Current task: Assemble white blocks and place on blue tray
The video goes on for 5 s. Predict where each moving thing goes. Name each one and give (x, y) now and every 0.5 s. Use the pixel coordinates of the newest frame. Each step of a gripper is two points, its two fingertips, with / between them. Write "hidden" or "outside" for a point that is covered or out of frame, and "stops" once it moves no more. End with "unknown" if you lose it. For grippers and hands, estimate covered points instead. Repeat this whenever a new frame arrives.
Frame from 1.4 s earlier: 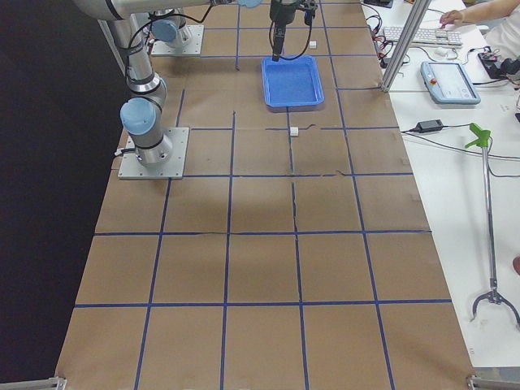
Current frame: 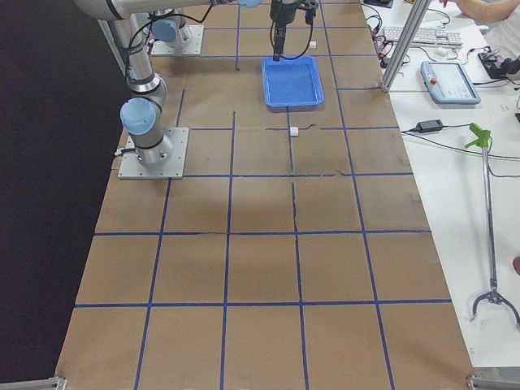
small white block: (313, 45) hidden hidden hidden hidden hidden (311, 45) (302, 55) (293, 66) (293, 73) (293, 76)
robot's left gripper: outside outside (305, 3)/(306, 13) (314, 27)/(315, 37) (312, 37)/(312, 47) (311, 42)/(311, 49) (313, 41)/(312, 45) (305, 51)/(301, 55) (294, 66)/(287, 67) (296, 73)/(289, 74) (296, 78)/(288, 79)
robot's right gripper: (277, 44)/(276, 60) (273, 47)/(281, 64) (272, 53)/(292, 65) (280, 65)/(305, 70) (287, 87)/(311, 87) (286, 111)/(308, 110) (285, 124)/(305, 123) (283, 130)/(304, 130) (283, 132)/(302, 131) (285, 132)/(300, 131) (290, 131)/(298, 131)

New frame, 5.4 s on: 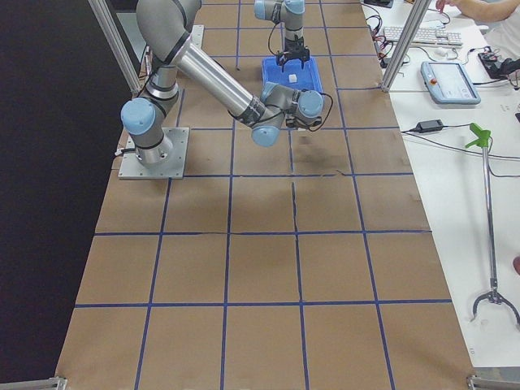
small white block: (301, 128) (300, 114) (300, 100) (298, 95) (295, 90) (293, 86) stops
robot's left gripper: (301, 70)/(283, 73) (296, 43)/(277, 45) (285, 9)/(267, 14) outside outside outside outside outside outside stops
robot's right gripper: (297, 128)/(305, 127) (299, 108)/(307, 108) (297, 85)/(305, 85) (291, 78)/(299, 78) (291, 84)/(298, 83) stops

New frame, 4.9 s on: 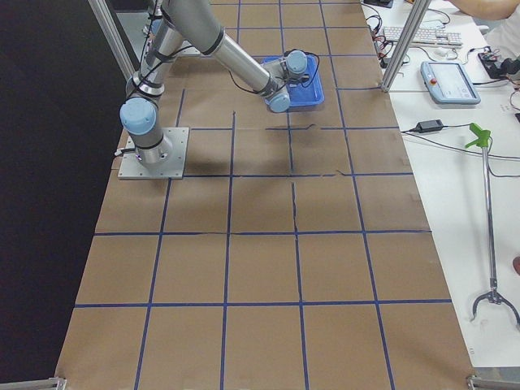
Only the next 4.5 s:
robot's right gripper: (290, 84)/(297, 84) (289, 84)/(298, 84) (289, 84)/(298, 83) (291, 82)/(300, 82) (290, 82)/(302, 82) (285, 76)/(304, 79) (281, 73)/(299, 82) (280, 68)/(294, 81) (280, 62)/(287, 78) (273, 52)/(276, 68)

